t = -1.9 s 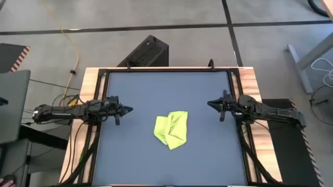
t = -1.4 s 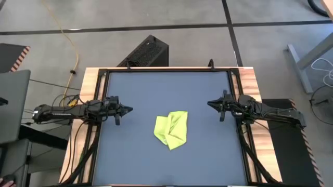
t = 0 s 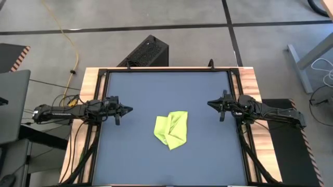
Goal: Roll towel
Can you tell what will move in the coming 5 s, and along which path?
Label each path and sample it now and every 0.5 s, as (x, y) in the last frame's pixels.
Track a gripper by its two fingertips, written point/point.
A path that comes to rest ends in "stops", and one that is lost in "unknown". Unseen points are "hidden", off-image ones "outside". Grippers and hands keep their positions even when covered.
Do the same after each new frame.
lime green towel: (172, 129) (172, 129) (172, 129) (172, 129) (172, 129) (172, 129) (172, 129) (171, 129) (171, 129) (171, 129) (176, 98)
robot's left gripper: (133, 109)/(133, 109) (133, 110)/(133, 110) (134, 110)/(134, 110) (139, 111)/(139, 111) (154, 120)/(153, 121) (161, 118)/(161, 122) (160, 118)/(160, 123) (161, 117)/(162, 122) (162, 117)/(162, 121) (161, 118)/(162, 122) (160, 108)/(161, 113)
robot's right gripper: (207, 104)/(207, 103) (207, 104)/(207, 103) (207, 102)/(207, 100) (207, 92)/(207, 92) (195, 112)/(194, 111) (188, 111)/(189, 108) (184, 119)/(185, 117) (182, 108)/(182, 107) (186, 118)/(187, 112) (184, 116)/(184, 116) (180, 89)/(180, 89)

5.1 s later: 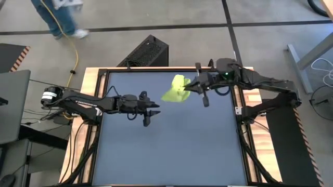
lime green towel: (177, 90) (180, 119) (180, 121) (181, 121) (181, 122) (180, 121) (177, 120) (172, 122) stops
robot's left gripper: (160, 106)/(161, 111) (159, 107)/(160, 112) (160, 110)/(161, 114) (181, 120)/(182, 123) (189, 122)/(190, 126) (188, 125)/(188, 125) (167, 115)/(167, 115) (165, 116)/(165, 116) (166, 117)/(166, 117) (166, 117)/(166, 117) (167, 119)/(167, 119)
robot's right gripper: (181, 91)/(181, 91) (188, 116)/(188, 113) (193, 117)/(193, 112) (193, 125)/(193, 121) (193, 128)/(193, 123) (193, 128)/(193, 123) (196, 128)/(197, 123) (182, 125)/(183, 120) (182, 126)/(182, 121) (176, 129)/(177, 123) (176, 122)/(176, 122)

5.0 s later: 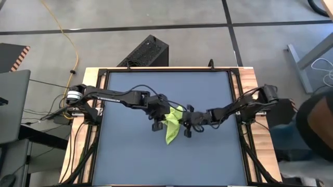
lime green towel: (173, 122) (173, 99) (167, 102) (165, 121) (163, 127) (161, 126) (161, 126) (161, 126) (166, 125) (169, 127) (171, 129)
robot's left gripper: (167, 119)/(167, 119) (163, 88)/(163, 88) (155, 107)/(155, 107) (148, 130)/(148, 130) (145, 132)/(145, 132) (143, 133)/(143, 133) (142, 133)/(142, 133) (142, 133)/(142, 133) (142, 132)/(142, 132) (145, 134)/(145, 135) (156, 142)/(155, 147)
robot's right gripper: (176, 122)/(176, 122) (189, 84)/(189, 84) (181, 115)/(181, 115) (177, 133)/(177, 132) (181, 141)/(181, 139) (177, 138)/(176, 136) (177, 139)/(176, 137) (179, 140)/(176, 134) (189, 138)/(189, 137) (195, 138)/(195, 138) (194, 138)/(194, 138)

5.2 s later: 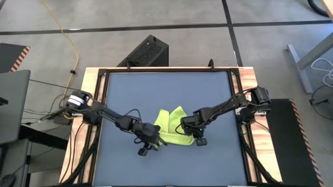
lime green towel: (171, 129) (171, 129) (171, 128) (170, 121) (169, 111) (170, 95) (172, 92) (175, 131) stops
robot's left gripper: (160, 147)/(158, 150) (160, 145)/(158, 148) (157, 142)/(156, 145) (157, 130)/(157, 130) (146, 99)/(146, 99) (147, 79)/(147, 79) (149, 103)/(149, 103) (155, 131)/(155, 131) (154, 126)/(154, 126) (154, 122)/(154, 123) (152, 114)/(153, 117)
robot's right gripper: (195, 138)/(195, 138) (196, 138)/(196, 137) (196, 137)/(195, 137) (195, 133)/(195, 133) (192, 107)/(192, 107) (192, 76)/(192, 75) (198, 100)/(199, 100) (196, 129)/(196, 129) (195, 124)/(197, 123) (193, 118)/(197, 115) (187, 125)/(188, 121)

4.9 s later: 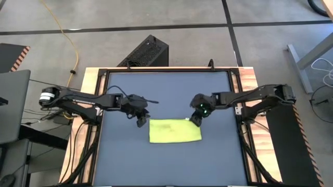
lime green towel: (175, 131) (175, 131) (173, 129) (171, 126) (169, 124) (166, 119) (164, 117) (162, 115) (161, 116) (158, 117) (157, 115)
robot's left gripper: (150, 113)/(151, 116) (156, 133)/(156, 135) (153, 122)/(153, 122) (161, 95)/(161, 95) (154, 123)/(154, 123) (148, 112)/(148, 112) (154, 104)/(154, 104) (163, 127)/(163, 127) (161, 134)/(161, 134) (155, 133)/(155, 133) (150, 127)/(150, 127)
robot's right gripper: (189, 122)/(191, 117) (187, 124)/(188, 122) (189, 128)/(190, 127) (188, 122)/(188, 121) (186, 124)/(187, 124) (186, 127)/(186, 127) (177, 122)/(177, 121) (171, 112)/(171, 112) (163, 102)/(163, 102) (159, 99)/(159, 99) (163, 98)/(163, 98)

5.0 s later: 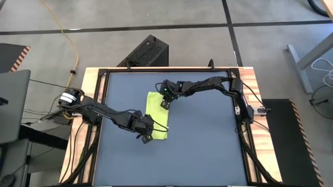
robot's left gripper: (150, 127)/(150, 127) (148, 119)/(148, 119) (152, 99)/(152, 99) (152, 97)/(152, 97) (149, 94)/(149, 94) (150, 98)/(150, 98) (147, 100)/(147, 100) (152, 93)/(152, 93) (150, 94)/(150, 94) (152, 94)/(152, 94) (149, 126)/(149, 126)
robot's right gripper: (163, 98)/(163, 98) (162, 95)/(163, 95) (166, 95)/(166, 95) (165, 94)/(165, 94) (166, 93)/(166, 93) (165, 95)/(165, 95) (166, 90)/(166, 90) (163, 94)/(163, 94) (163, 95)/(163, 95) (165, 95)/(166, 95) (161, 95)/(161, 95)

